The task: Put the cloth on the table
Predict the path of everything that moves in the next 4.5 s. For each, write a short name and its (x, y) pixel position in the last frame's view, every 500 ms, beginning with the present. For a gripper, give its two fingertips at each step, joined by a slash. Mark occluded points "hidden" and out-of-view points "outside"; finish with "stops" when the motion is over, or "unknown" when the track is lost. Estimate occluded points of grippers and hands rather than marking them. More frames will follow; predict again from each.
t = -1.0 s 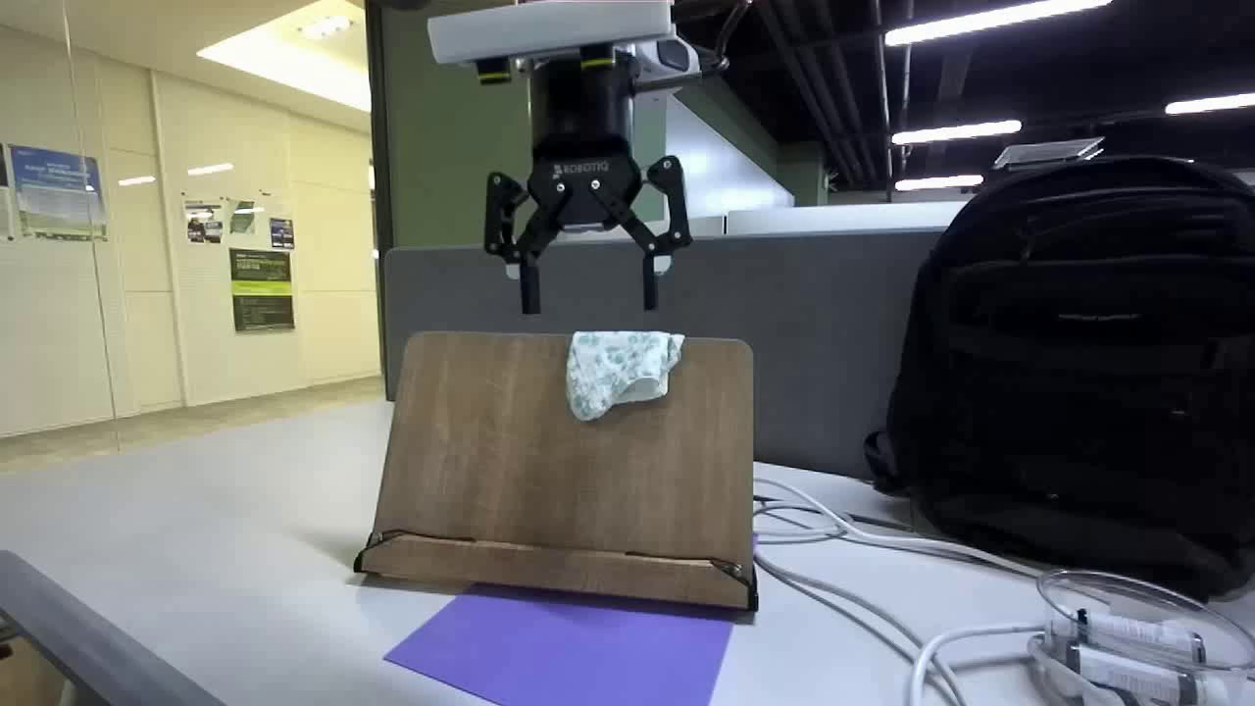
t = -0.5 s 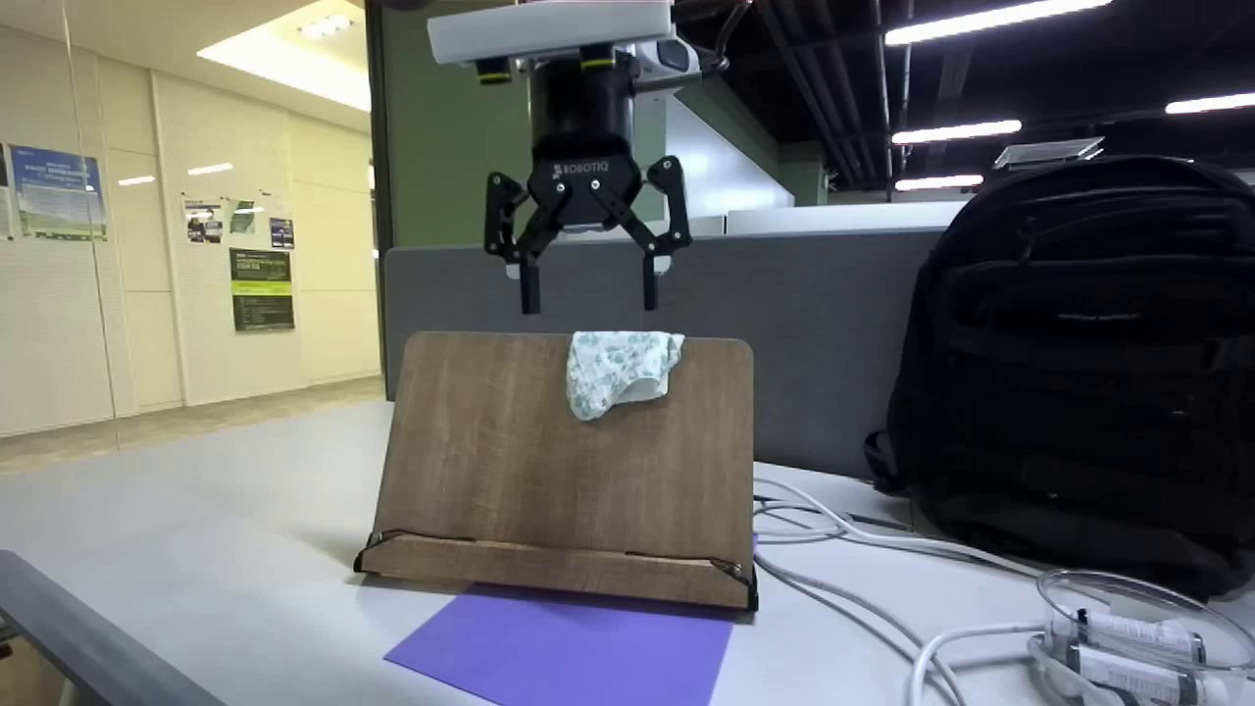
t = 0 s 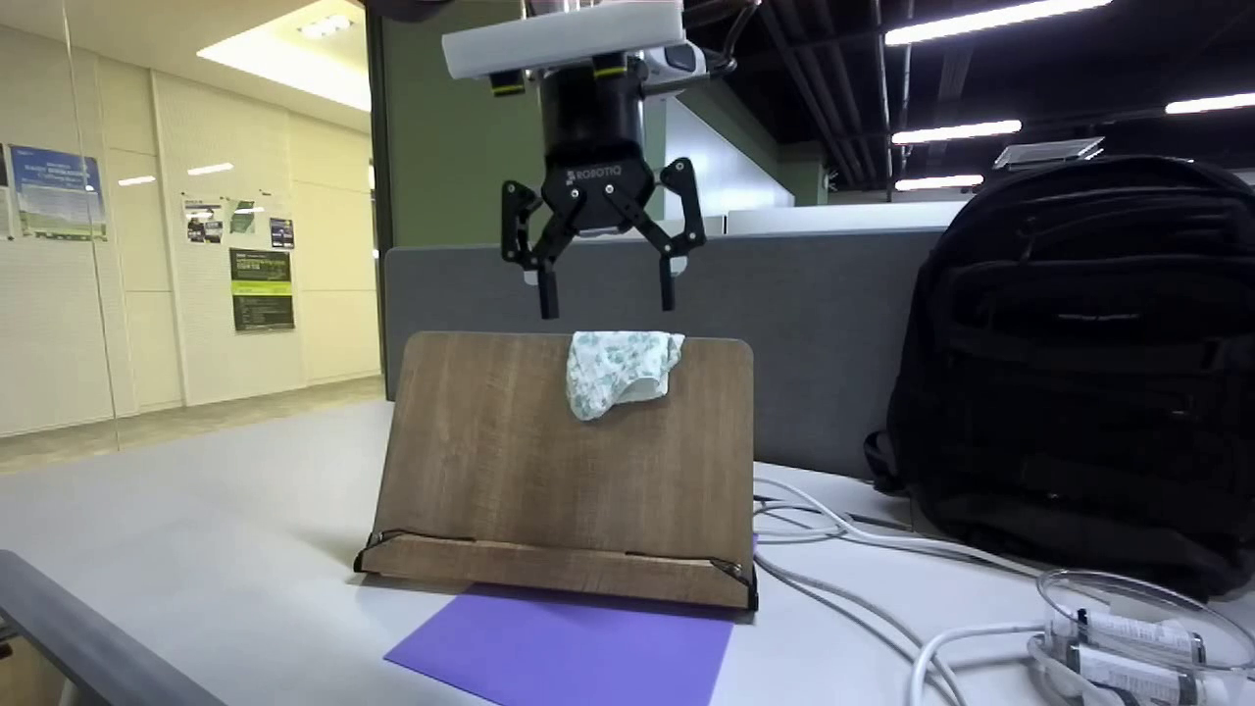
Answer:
white floral cloth: (620, 369) (620, 369) (620, 369) (620, 370) (639, 377) (682, 429) (731, 530) (780, 631) (796, 659) (793, 654)
black two-finger gripper: (551, 318)/(669, 308) (569, 339)/(672, 335) (586, 360)/(676, 361) (624, 372)/(668, 372) (671, 371)/(687, 370) (706, 423)/(718, 423) (722, 544)/(736, 544) (738, 666)/(753, 666) (750, 657)/(804, 667) (750, 520)/(867, 528)

